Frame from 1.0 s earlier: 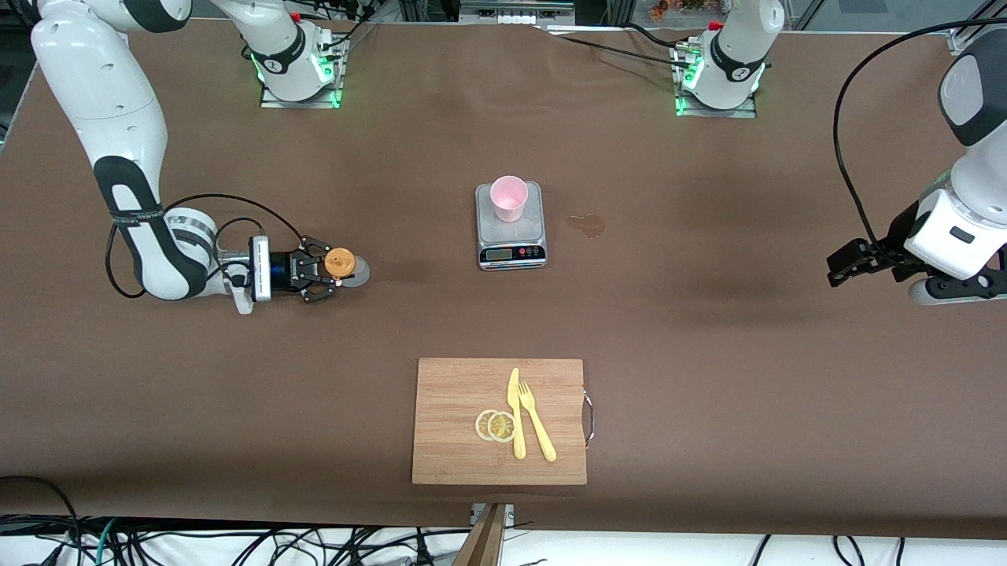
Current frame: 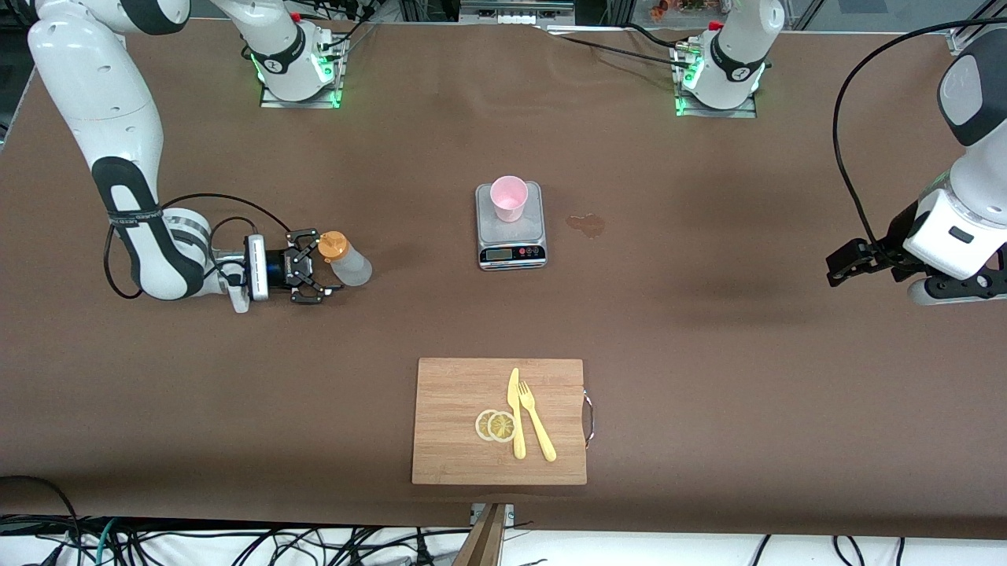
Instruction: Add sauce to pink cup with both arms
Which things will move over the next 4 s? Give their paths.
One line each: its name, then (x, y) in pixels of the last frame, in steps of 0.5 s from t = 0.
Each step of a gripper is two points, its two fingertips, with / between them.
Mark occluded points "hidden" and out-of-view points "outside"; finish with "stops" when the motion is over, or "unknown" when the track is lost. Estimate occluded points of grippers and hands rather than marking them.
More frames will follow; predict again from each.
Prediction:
robot's left gripper: (833, 280)/(892, 275) (832, 271)/(890, 265) (840, 260)/(897, 250) (854, 258)/(910, 246) (846, 256)/(904, 245) stops
robot's right gripper: (344, 283)/(341, 243) (306, 284)/(305, 242) (284, 277)/(287, 238) (265, 267)/(272, 232) (238, 251)/(254, 225) (200, 235)/(230, 214) (167, 219)/(211, 206) (142, 208)/(197, 203) (107, 204)/(164, 203)

